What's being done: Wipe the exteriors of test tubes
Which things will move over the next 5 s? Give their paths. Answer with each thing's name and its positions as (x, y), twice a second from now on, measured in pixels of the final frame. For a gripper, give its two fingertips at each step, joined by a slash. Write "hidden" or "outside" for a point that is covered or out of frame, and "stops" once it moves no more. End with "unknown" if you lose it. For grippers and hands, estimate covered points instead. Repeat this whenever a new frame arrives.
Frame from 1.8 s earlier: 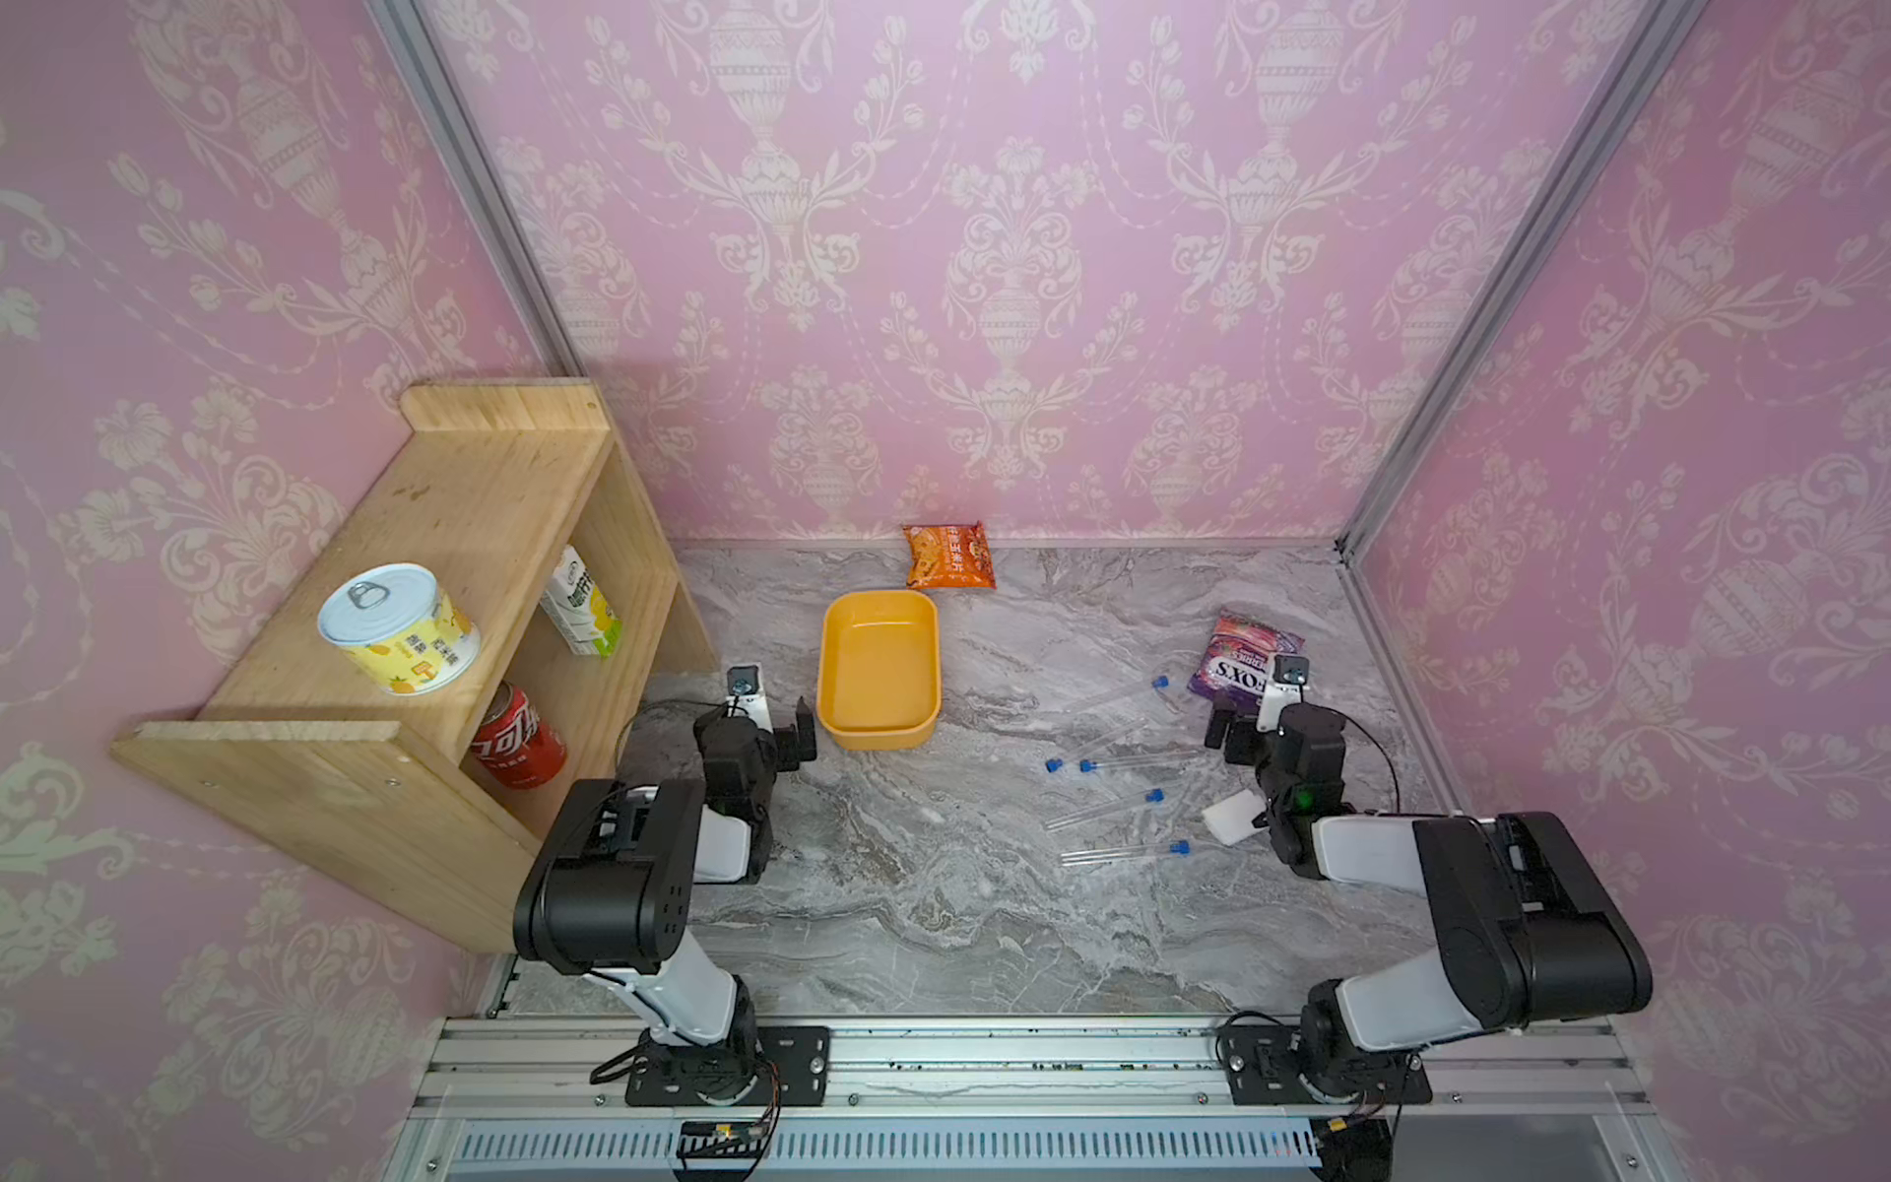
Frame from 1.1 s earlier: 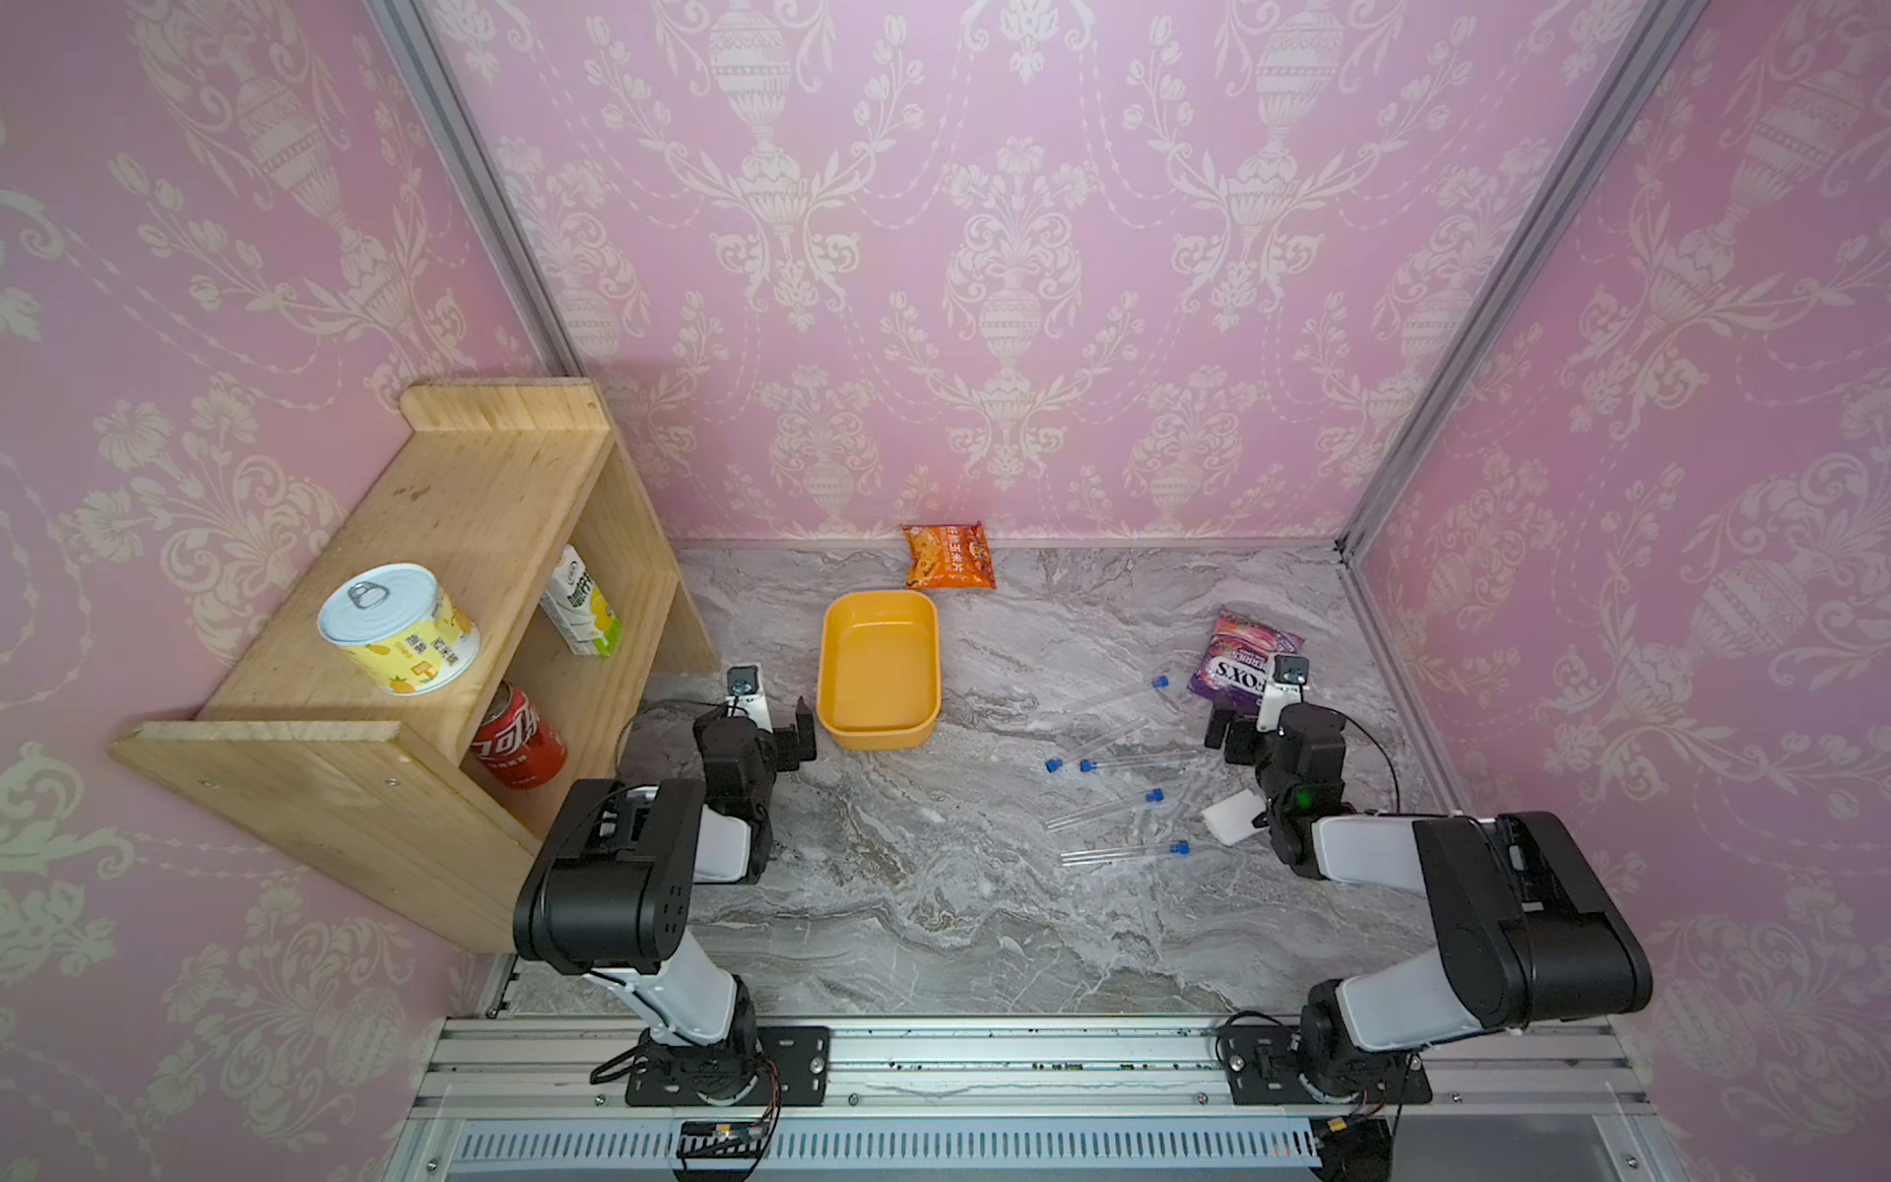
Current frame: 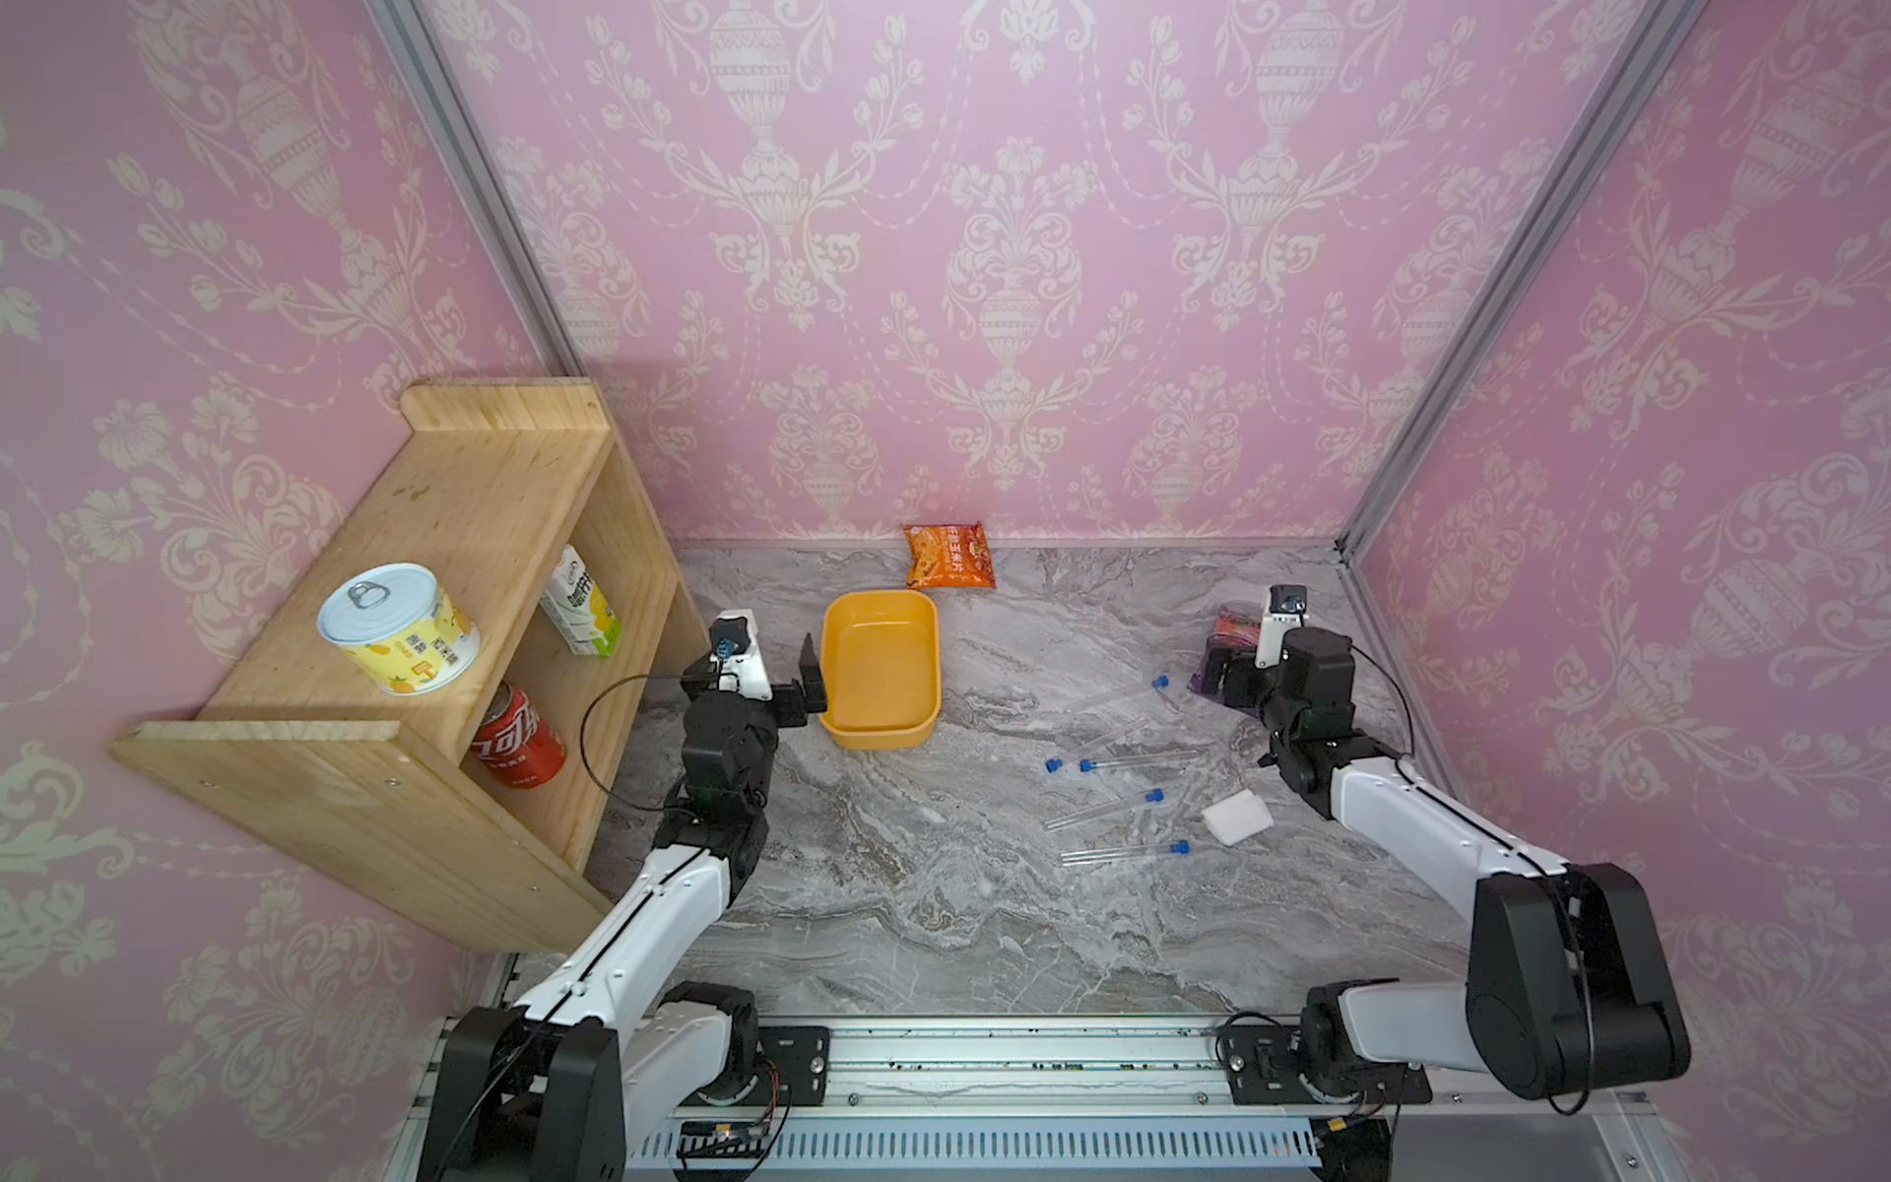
robot's left gripper: (728, 644)/(810, 639) (885, 603)/(961, 623) (992, 701)/(1053, 732) (1016, 759)/(1060, 794) (1026, 744)/(1068, 785) (1038, 741)/(1067, 773) (1039, 748)/(1064, 777) stops
robot's right gripper: (1210, 641)/(1286, 644) (1226, 662)/(1301, 675) (1219, 755)/(1295, 772) stops

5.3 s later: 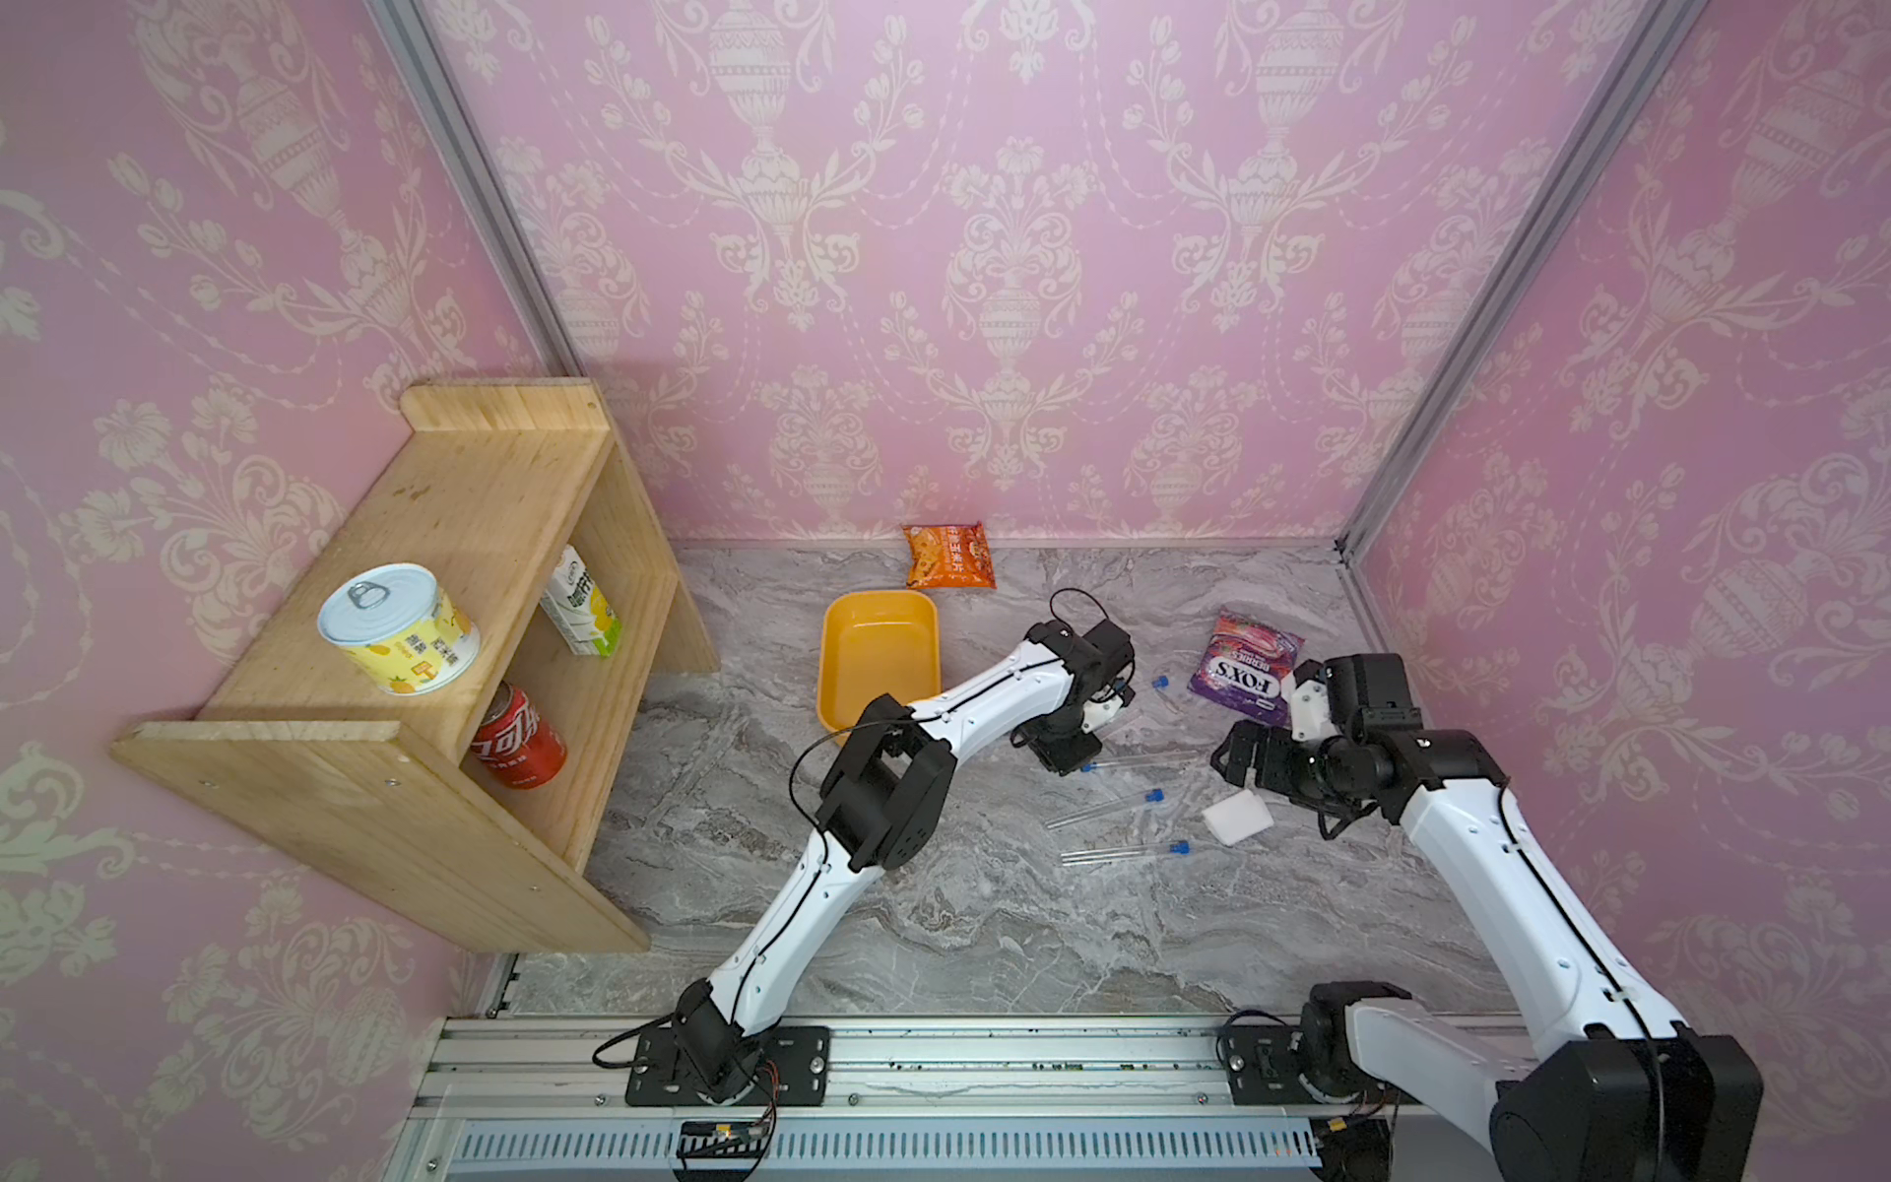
white wiping cloth: (1238, 816) (1238, 816) (1238, 816) (1238, 816) (1236, 814) (1233, 813) (1213, 774) (1163, 755) (1124, 764) stops
robot's left gripper: (1050, 760)/(1057, 769) (1040, 769)/(1047, 778) (1034, 753)/(1042, 762) (1028, 748)/(1038, 757) (1027, 747)/(1037, 757) (1021, 753)/(1032, 763) (1019, 772)/(1030, 782) (1034, 780)/(1046, 790) (1058, 774)/(1071, 783) (1073, 782)/(1085, 790) (1078, 789)/(1090, 796)
robot's right gripper: (1214, 760)/(1286, 783) (1212, 774)/(1280, 797) (1231, 797)/(1271, 809) (1235, 800)/(1259, 807) (1231, 806)/(1253, 812) (1241, 807)/(1245, 808) (1232, 750)/(1234, 751) (1170, 731)/(1173, 732) (1134, 751)/(1136, 752) (1119, 746)/(1121, 747) (1128, 737)/(1131, 737)

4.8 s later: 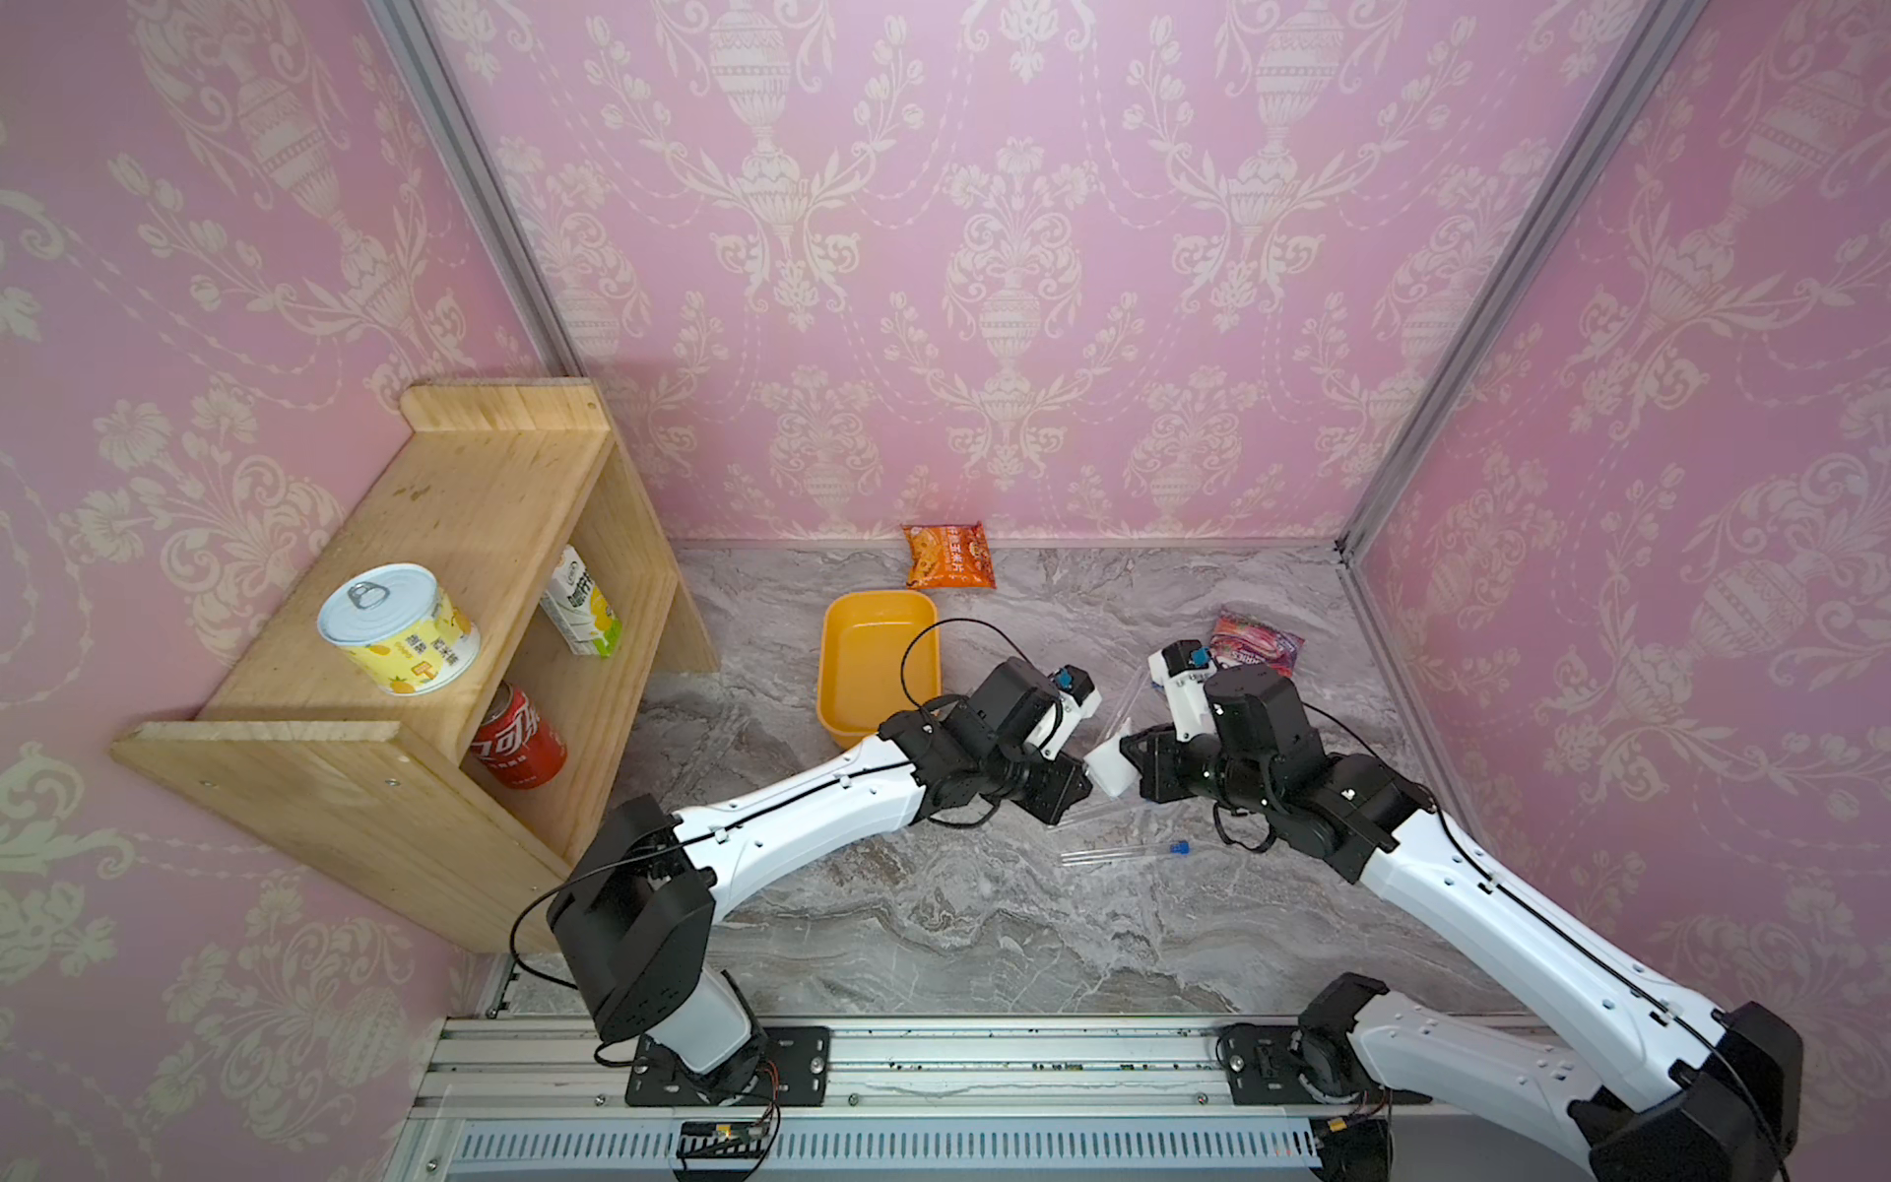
white wiping cloth: (1111, 765) (1120, 739) (1150, 749) (1150, 765) (1114, 764) (1078, 763) (1068, 772) (1084, 752) (1094, 738) (1075, 745) (1068, 752)
robot's left gripper: (1077, 786)/(1089, 793) (1079, 792)/(1091, 799) (1079, 793)/(1091, 799) (1082, 785)/(1093, 790) (1039, 786)/(1048, 786) stops
robot's right gripper: (1123, 744)/(1125, 744) (1131, 717)/(1134, 717) (1161, 711)/(1164, 710) (1154, 758)/(1156, 758) (1125, 743)/(1127, 743) (1086, 741)/(1088, 742) (1075, 754)/(1077, 755) (1079, 741)/(1081, 741) (1107, 719)/(1109, 720) (1077, 728)/(1080, 728) (1072, 733)/(1074, 733)

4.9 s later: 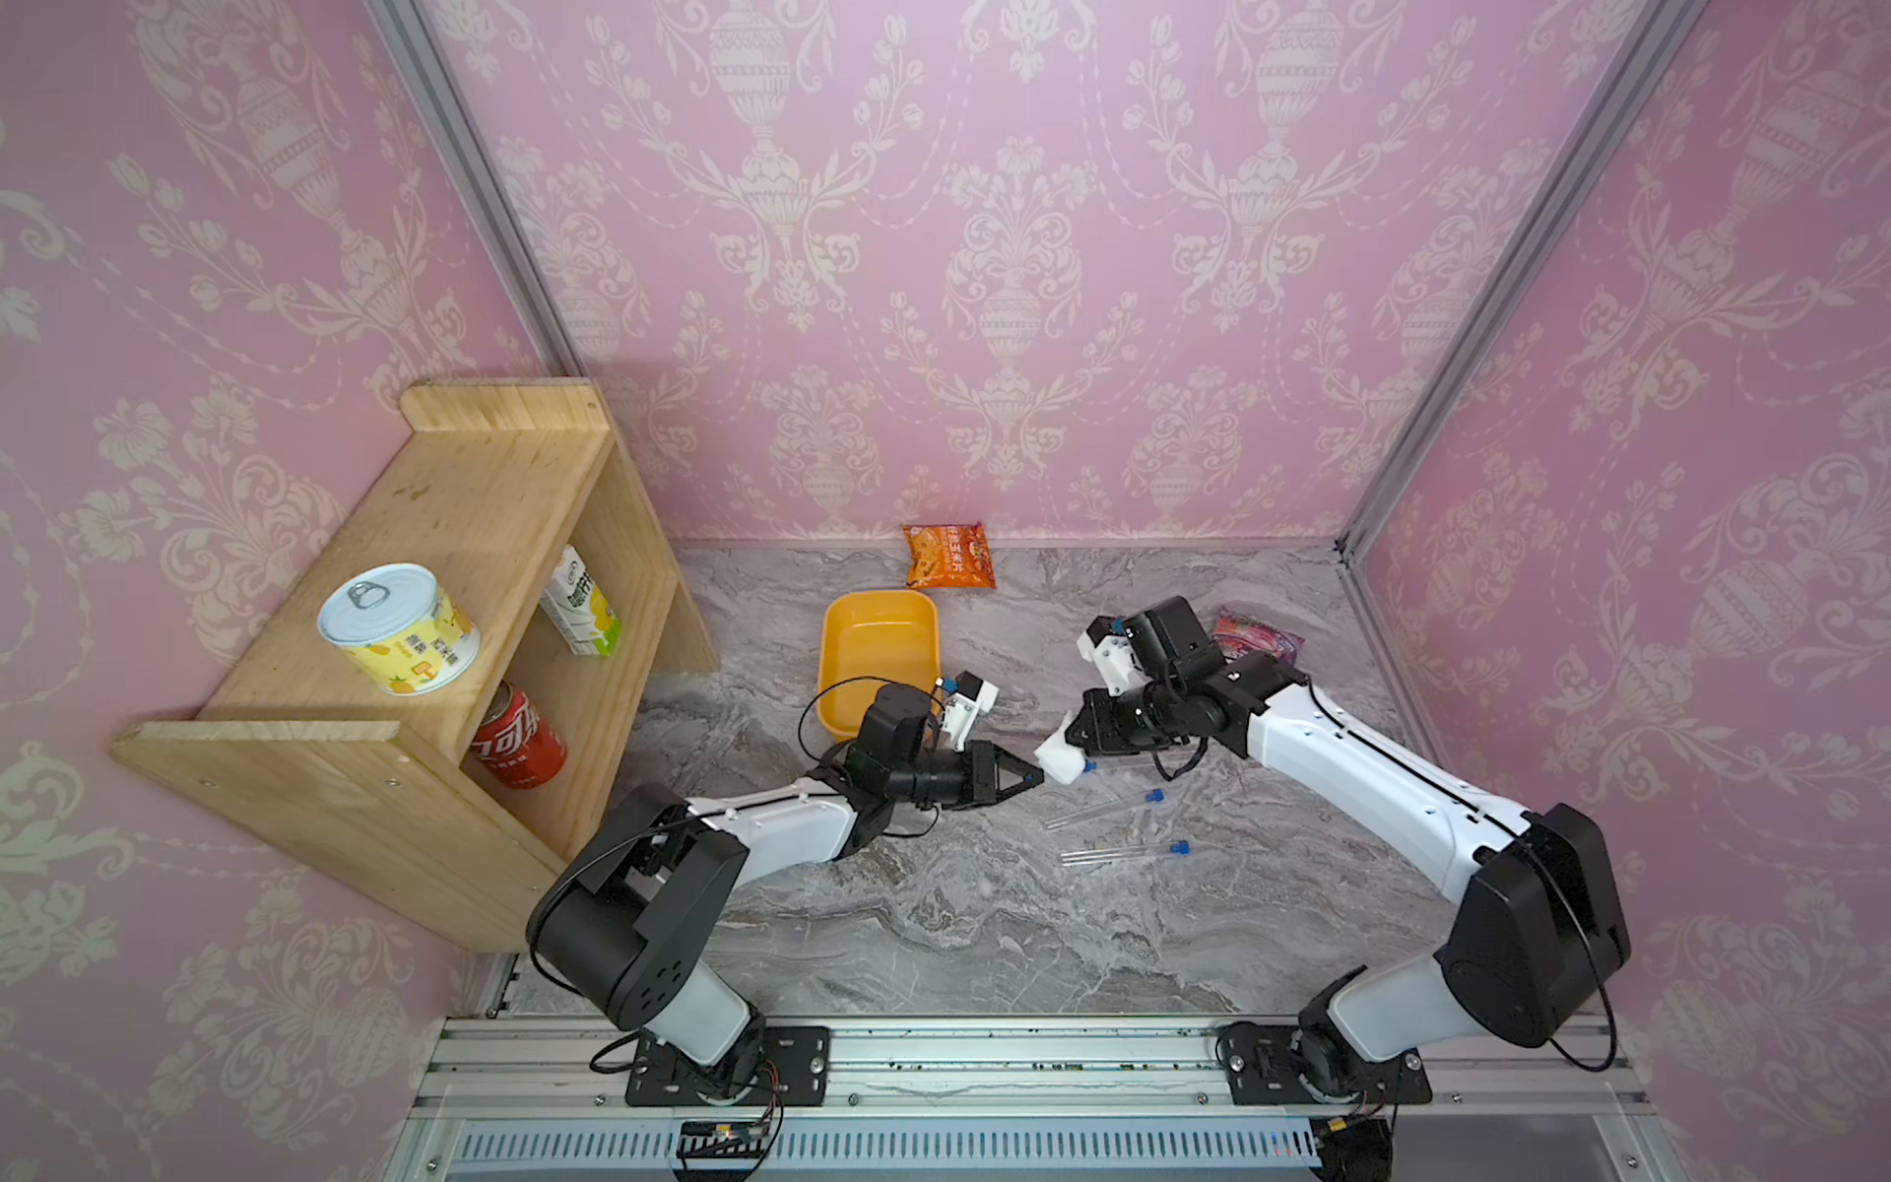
clear test tube with blue cap: (1075, 751) (1077, 751) (1078, 751) (1078, 751) (1079, 750) (1081, 748) (1081, 748) (1092, 733) (1105, 723) stops
white wiping cloth: (1061, 756) (1100, 736) (1123, 723) (1105, 729) (1078, 746) (1093, 744) (1146, 728) (1159, 725) (1155, 719) (1147, 715) (1137, 714)
robot's left gripper: (1036, 780)/(1042, 778) (1036, 781)/(1043, 779) (1036, 781)/(1043, 779) (1036, 781)/(1043, 779) (1037, 778)/(1044, 776) (1038, 777)/(1045, 775) (1038, 777)/(1045, 775) (1048, 757)/(1054, 755) (1065, 741)/(1071, 739) stops
robot's right gripper: (1068, 736)/(1070, 736) (1109, 714)/(1111, 714) (1136, 704)/(1138, 704) (1112, 712)/(1114, 713) (1071, 730)/(1073, 730) (1102, 727)/(1105, 727) (1178, 706)/(1181, 707) (1174, 730)/(1175, 731) (1179, 711)/(1181, 712) (1180, 698)/(1181, 699) (1155, 701)/(1156, 703)

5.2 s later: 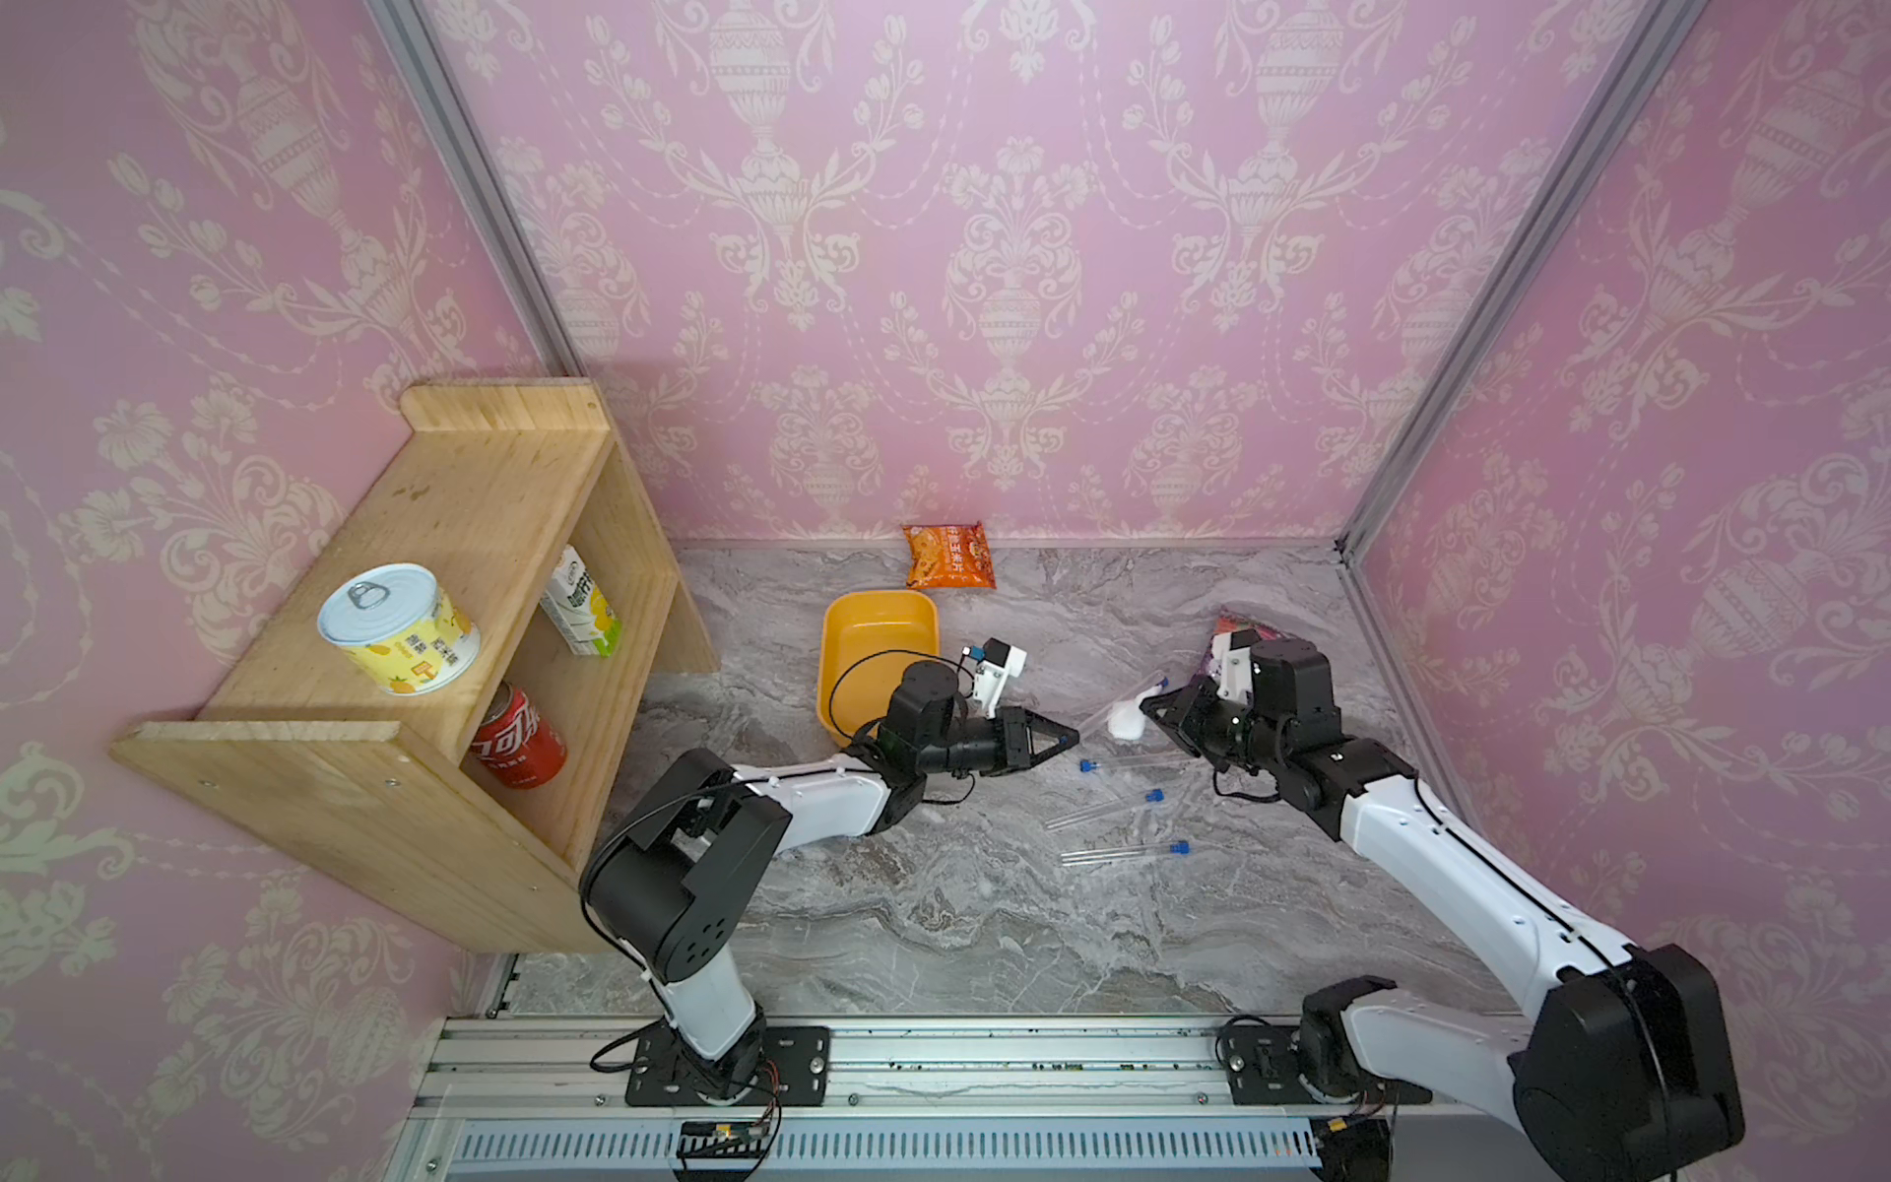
white wiping cloth: (1129, 718) (1101, 739) (1099, 740) (1133, 712) (1155, 695) (1141, 699) (1106, 720) (1094, 738) (1110, 720) (1152, 694) (1173, 647)
robot's right gripper: (1143, 703)/(1144, 705) (1108, 727)/(1110, 728) (1111, 724)/(1113, 725) (1159, 700)/(1161, 701) (1191, 683)/(1192, 685) (1155, 685)/(1156, 687) (1114, 700)/(1116, 701) (1098, 721)/(1099, 722) (1119, 702)/(1121, 703) (1166, 681)/(1168, 682) (1188, 634)/(1190, 635)

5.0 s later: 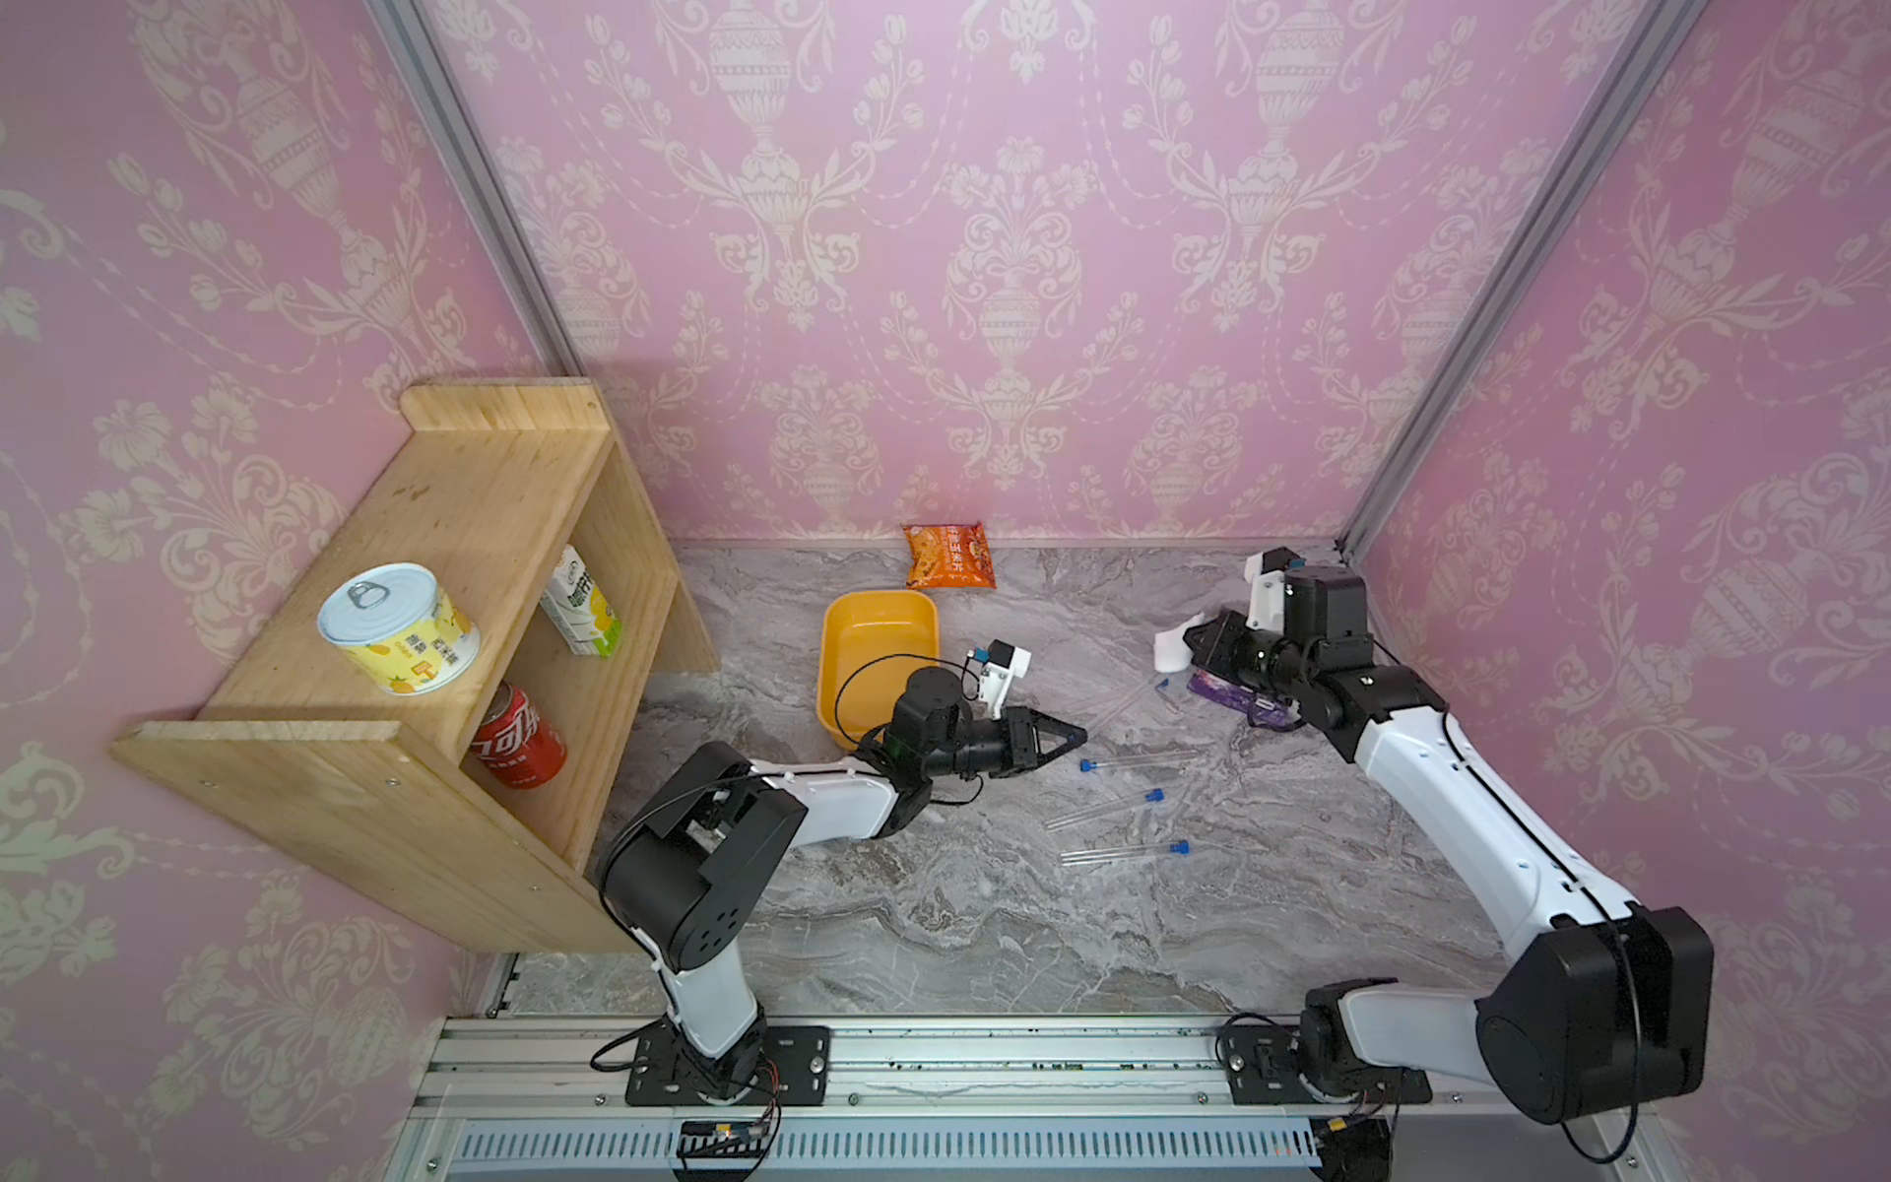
clear test tube with blue cap: (1123, 733) (1117, 742) (1114, 742) (1114, 742) (1114, 742) (1114, 742) (1117, 742) (1090, 727) (1004, 696) (922, 706) (889, 700)
white wiping cloth: (1173, 647) (1146, 665) (1129, 694) (1108, 715) (1084, 730) (1120, 715) (1173, 703) (1180, 706) (1168, 736) (1158, 754) (1155, 761)
robot's left gripper: (1080, 740)/(1085, 738) (1074, 755)/(1081, 752) (1072, 760)/(1078, 758) (1072, 759)/(1079, 757) (1073, 758)/(1080, 756) (1072, 759)/(1079, 757) (1072, 757)/(1079, 754) (1050, 738)/(1057, 735) (962, 686)/(970, 683) (880, 669)/(891, 665) (857, 676)/(867, 673)
robot's right gripper: (1188, 634)/(1190, 635) (1155, 649)/(1156, 650) (1134, 678)/(1136, 679) (1094, 705)/(1097, 705) (1085, 714)/(1088, 714) (1127, 704)/(1130, 704) (1178, 692)/(1181, 693) (1199, 684)/(1201, 685) (1175, 726)/(1178, 727) (1167, 734)/(1169, 734) (1167, 745)/(1170, 745)

